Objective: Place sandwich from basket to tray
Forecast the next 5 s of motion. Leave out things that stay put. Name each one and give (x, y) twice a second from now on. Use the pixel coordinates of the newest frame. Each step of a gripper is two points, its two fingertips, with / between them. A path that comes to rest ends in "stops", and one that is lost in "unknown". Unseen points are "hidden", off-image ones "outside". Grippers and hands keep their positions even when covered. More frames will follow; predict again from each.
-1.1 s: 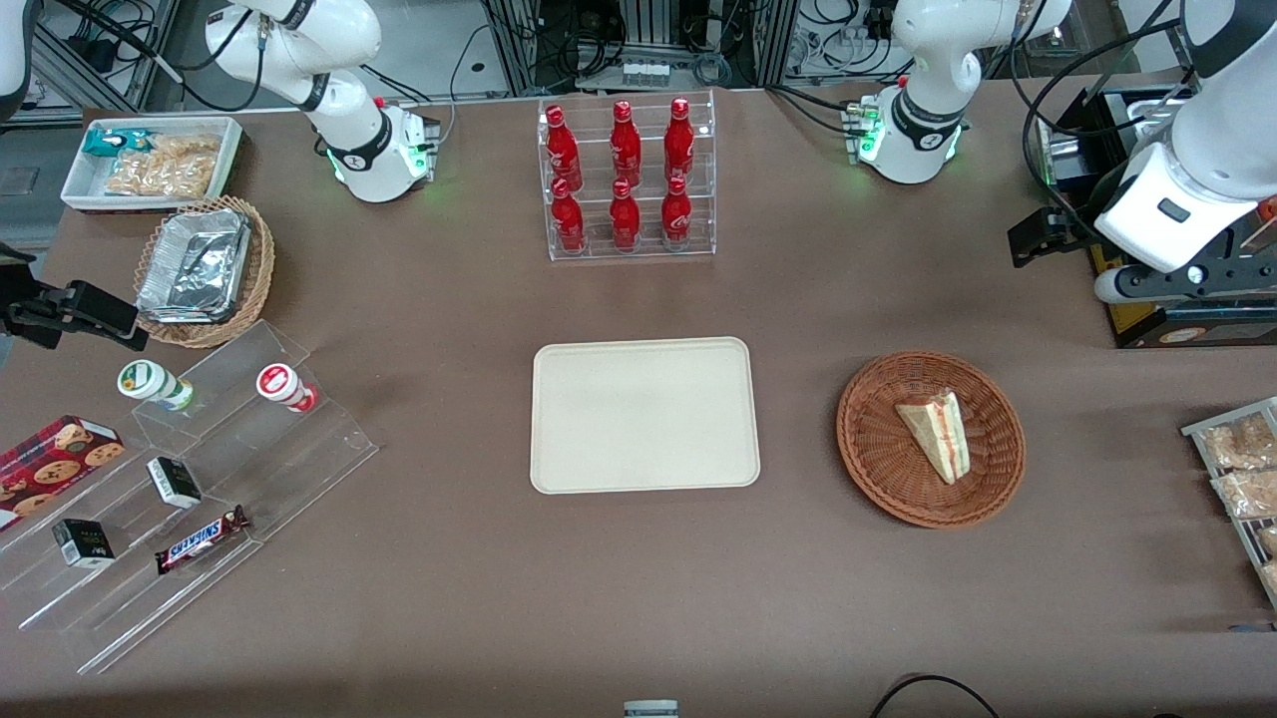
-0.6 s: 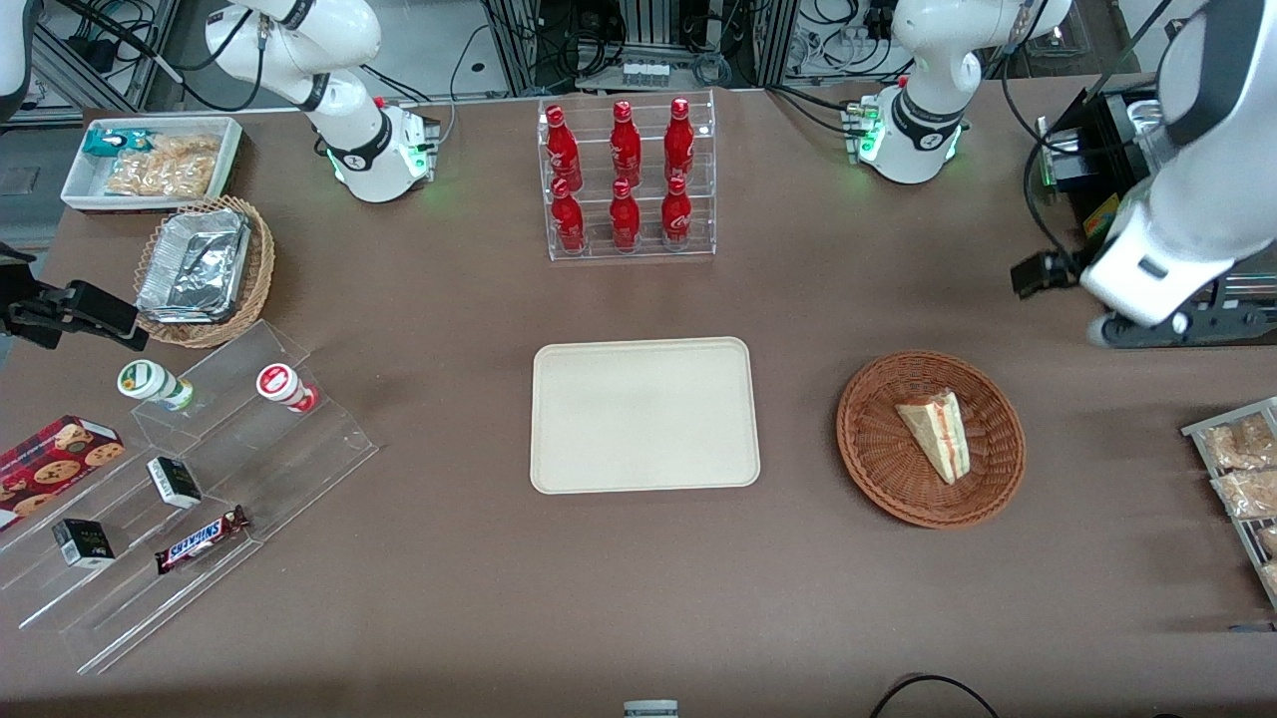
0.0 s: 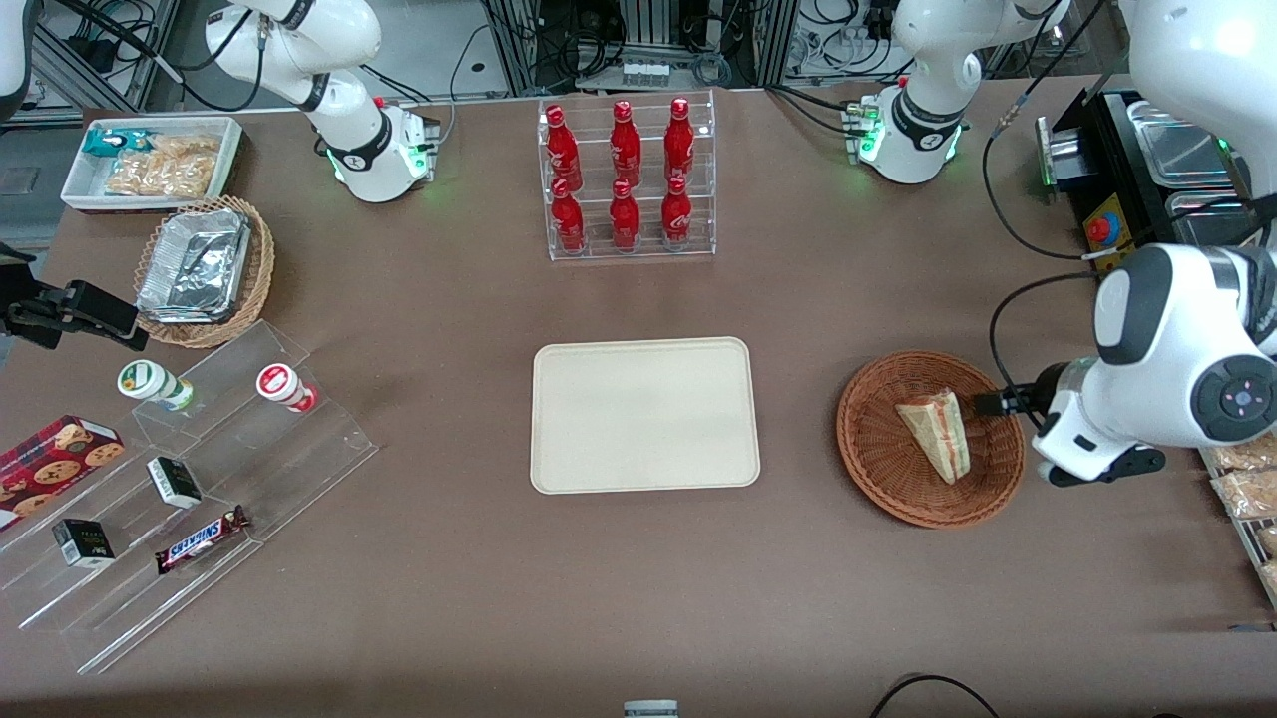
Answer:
triangular sandwich: (936, 433) (936, 433) (936, 433) (936, 433) (938, 435) (881, 427) (785, 411) (727, 408) (693, 414) (666, 419) (666, 419)
gripper: (983, 400)/(1046, 387) (956, 444)/(1001, 410) (933, 448)/(975, 414) (920, 439)/(960, 409) (928, 431)/(945, 418) (926, 424)/(935, 418) (807, 392)/(818, 389) (681, 400)/(690, 399) (666, 406)/(680, 406) (652, 414)/(694, 409) (669, 446)/(724, 436)

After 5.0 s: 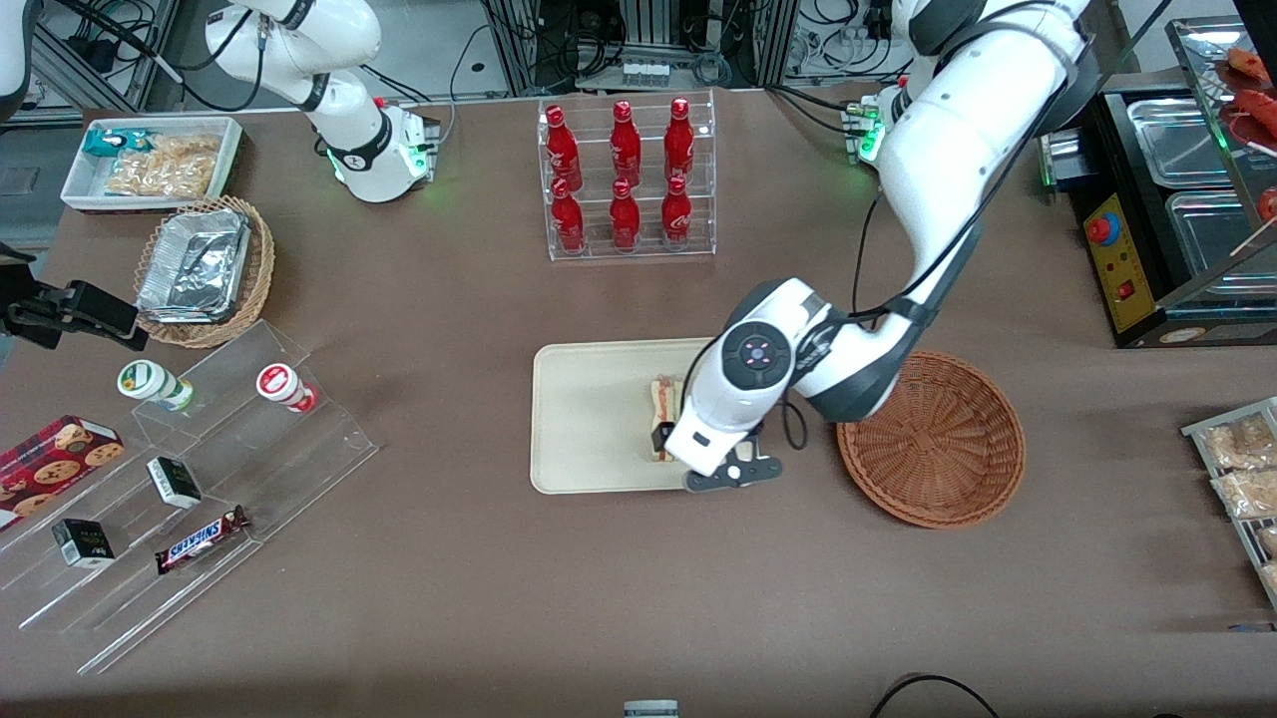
gripper: (674, 449)/(730, 439) (826, 461)/(890, 447) (984, 395)/(1058, 386) (1020, 320)/(1102, 308) (1019, 300)/(1102, 286) (1031, 292)/(1113, 277) (1022, 286)/(1103, 272) (1019, 286)/(1100, 272) (1021, 280)/(1103, 267) (1021, 283)/(1103, 269) (998, 295)/(1079, 285)

